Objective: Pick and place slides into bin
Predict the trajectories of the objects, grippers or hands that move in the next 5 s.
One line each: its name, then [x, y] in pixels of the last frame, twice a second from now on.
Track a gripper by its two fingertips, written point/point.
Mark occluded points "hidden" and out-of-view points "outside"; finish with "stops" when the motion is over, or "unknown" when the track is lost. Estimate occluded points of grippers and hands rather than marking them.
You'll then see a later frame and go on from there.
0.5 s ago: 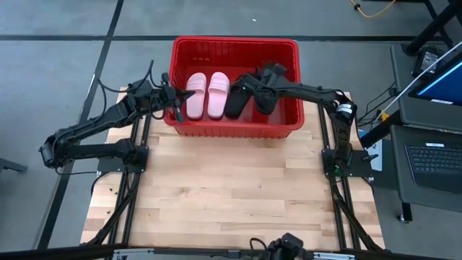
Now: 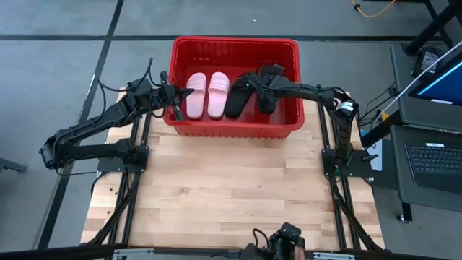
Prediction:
robot's left gripper: [194, 90]/[194, 90] [194, 90]/[194, 90] [194, 90]/[194, 90] [194, 90]/[194, 90] [194, 90]/[194, 90] [194, 91]/[194, 91] [195, 93]/[195, 93] [184, 91]/[184, 91] [166, 105]/[166, 105] [164, 123]/[164, 123] [171, 132]/[171, 132]
robot's right gripper: [272, 79]/[272, 79] [271, 84]/[271, 84] [271, 85]/[271, 85] [270, 87]/[270, 86] [269, 88]/[270, 87] [268, 94]/[270, 89] [263, 93]/[266, 86] [261, 83]/[262, 83] [234, 103]/[234, 103] [212, 137]/[212, 137] [207, 139]/[207, 139]

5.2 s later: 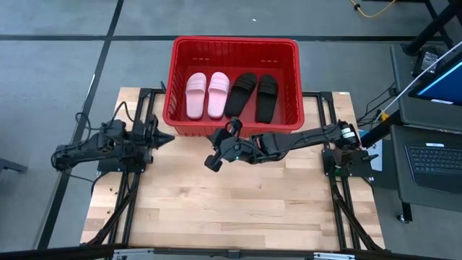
robot's left gripper: [175, 138]/[175, 138] [181, 145]/[181, 145] [183, 142]/[183, 142] [184, 138]/[184, 138] stops
robot's right gripper: [207, 137]/[207, 137] [204, 138]/[204, 138] [204, 144]/[204, 144] [197, 154]/[197, 154] [232, 149]/[232, 149] [271, 155]/[271, 154] [286, 163]/[285, 162] [293, 161]/[293, 160] stops

